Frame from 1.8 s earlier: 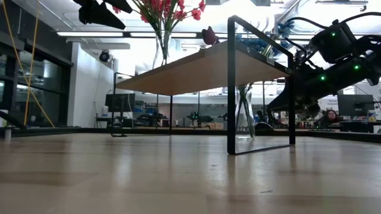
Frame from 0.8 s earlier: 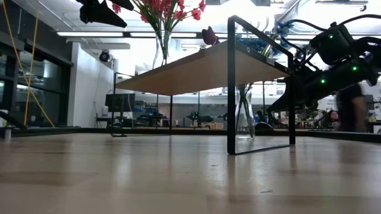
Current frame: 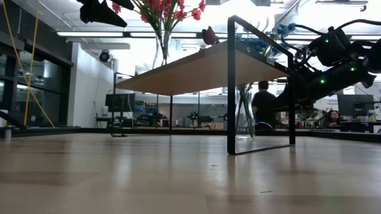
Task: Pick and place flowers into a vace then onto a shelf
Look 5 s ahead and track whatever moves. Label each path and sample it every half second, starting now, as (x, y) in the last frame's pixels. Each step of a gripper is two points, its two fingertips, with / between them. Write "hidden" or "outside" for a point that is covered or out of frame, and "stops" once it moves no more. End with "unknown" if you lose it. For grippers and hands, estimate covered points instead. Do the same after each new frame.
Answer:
robot's right gripper: (267, 108)/(271, 111) (266, 104)/(269, 108) (265, 101)/(269, 106) (260, 105)/(264, 110) (249, 107)/(252, 112) (248, 104)/(250, 109) (245, 99)/(246, 105) (243, 99)/(245, 105) (244, 105)/(245, 111) stops

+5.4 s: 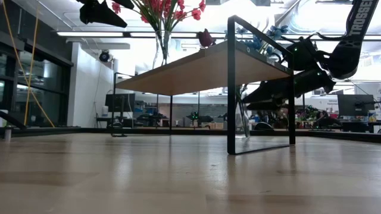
clear glass vase: (239, 109) (239, 109) (238, 109) (237, 109) (236, 109) (235, 109) (235, 109) (235, 109) (234, 109) (232, 109) (221, 109)
blue flowers: (250, 65) (250, 65) (248, 65) (247, 66) (246, 66) (246, 67) (245, 67) (245, 67) (244, 67) (241, 67) (228, 68)
dark red tulip: (220, 70) (220, 70) (220, 70) (219, 70) (218, 70) (218, 70) (218, 70) (219, 70) (219, 70) (217, 70) (207, 70)
robot's right gripper: (242, 103)/(246, 109) (240, 96)/(243, 103) (240, 97)/(244, 103) (239, 97)/(243, 104) (234, 101)/(239, 107) (233, 101)/(238, 106) (232, 100)/(238, 105) (233, 101)/(238, 105) (234, 102)/(237, 104) (234, 102)/(237, 104) (231, 113)/(234, 115)

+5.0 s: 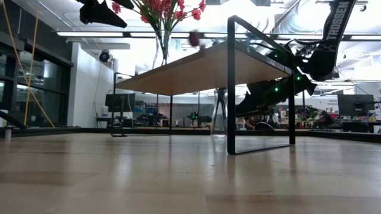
robot's right gripper: (231, 113)/(234, 115) (232, 112)/(236, 113) (233, 109)/(237, 113) (229, 98)/(231, 106) (226, 97)/(228, 103) (224, 98)/(227, 104) (224, 101)/(226, 106) (221, 103)/(224, 108) (221, 104)/(224, 108) (218, 105)/(221, 110) (218, 106)/(222, 110)

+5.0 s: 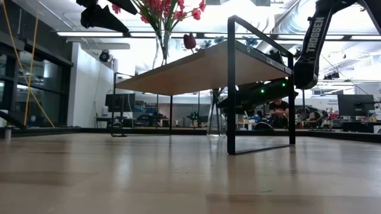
robot's right gripper: (218, 106)/(222, 110) (219, 109)/(223, 113) (221, 113)/(225, 117) (220, 113)/(225, 116) (219, 111)/(224, 116) (217, 103)/(223, 110) (215, 105)/(222, 113) (212, 105)/(217, 112) (208, 105)/(213, 113) (208, 103)/(213, 111) (204, 101)/(209, 109)

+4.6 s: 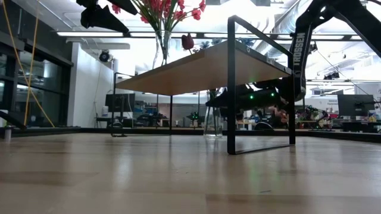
clear glass vase: (213, 110) (213, 110) (213, 110) (214, 110) (215, 111) (220, 104) (234, 82) (249, 57) (260, 34) (263, 22) (256, 20)
blue flowers: (221, 70) (221, 70) (221, 70) (222, 72) (223, 76) (227, 71) (239, 52) (253, 29) (263, 6) (264, 0) (257, 0)
dark red tulip: (201, 71) (201, 71) (201, 71) (203, 74) (205, 80) (210, 75) (221, 59) (234, 41) (246, 13) hidden hidden
robot's right gripper: (207, 103)/(212, 111) (204, 101)/(209, 109) (205, 103)/(210, 110) (206, 104)/(209, 109) (207, 103)/(209, 107) (211, 96)/(214, 100) (217, 83)/(221, 86) (230, 65)/(235, 69) (244, 37)/(247, 42) (255, 8)/(252, 16) (248, 5)/(241, 14)

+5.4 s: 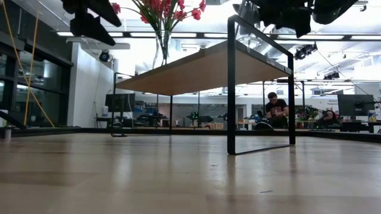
clear glass vase: (246, 20) (232, 20) (226, 23) (223, 25) stops
blue flowers: (249, 0) (235, 0) (227, 0) stops
robot's left gripper: (116, 45)/(122, 25) (112, 47)/(118, 26) (109, 49)/(114, 29) (107, 51)/(111, 31) stops
robot's right gripper: outside/(235, 5) outside/(220, 9) (220, 7)/(211, 16) (218, 11)/(209, 21) (218, 16)/(207, 28) (218, 17)/(207, 31) (217, 23)/(208, 37) (220, 21)/(209, 35) (223, 20)/(208, 38) (222, 21)/(208, 39) (223, 28)/(209, 45)

